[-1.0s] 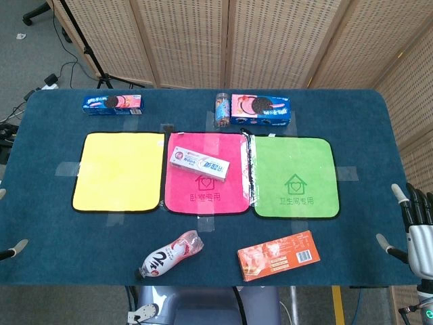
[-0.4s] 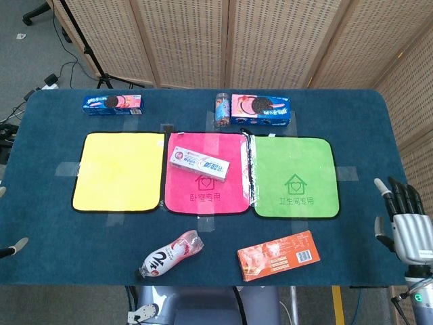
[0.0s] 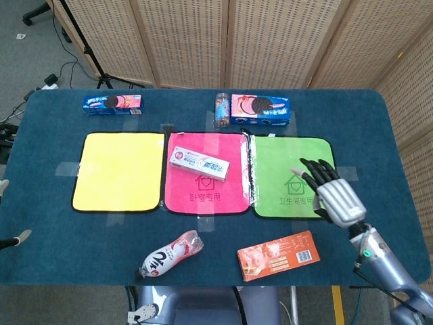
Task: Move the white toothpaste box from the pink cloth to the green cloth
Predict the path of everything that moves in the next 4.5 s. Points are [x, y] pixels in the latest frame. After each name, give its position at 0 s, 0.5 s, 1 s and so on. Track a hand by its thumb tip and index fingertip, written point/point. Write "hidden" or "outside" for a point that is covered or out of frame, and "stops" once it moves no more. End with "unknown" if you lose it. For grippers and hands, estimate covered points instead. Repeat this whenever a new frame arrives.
white toothpaste box: [200, 163] [200, 163] [200, 163] [200, 163] [204, 164] [222, 169] [251, 178] [278, 184] [294, 187] [294, 187]
left robot hand: [30, 231]/[7, 181] [25, 227]/[0, 179] [21, 225]/[0, 178] [21, 223]/[0, 177] [21, 223]/[0, 176] [25, 224]/[2, 177] [29, 225]/[6, 178] [33, 226]/[11, 178] [35, 227]/[14, 179] [37, 227]/[16, 179]
right robot hand: [316, 197]/[292, 169] [221, 183]/[196, 164] [196, 176]/[177, 156] [180, 173]/[164, 159] [180, 172]/[166, 161] [199, 172]/[187, 161] [225, 176]/[216, 165] [249, 184]/[242, 174] [271, 183]/[255, 164] [279, 177]/[251, 145]

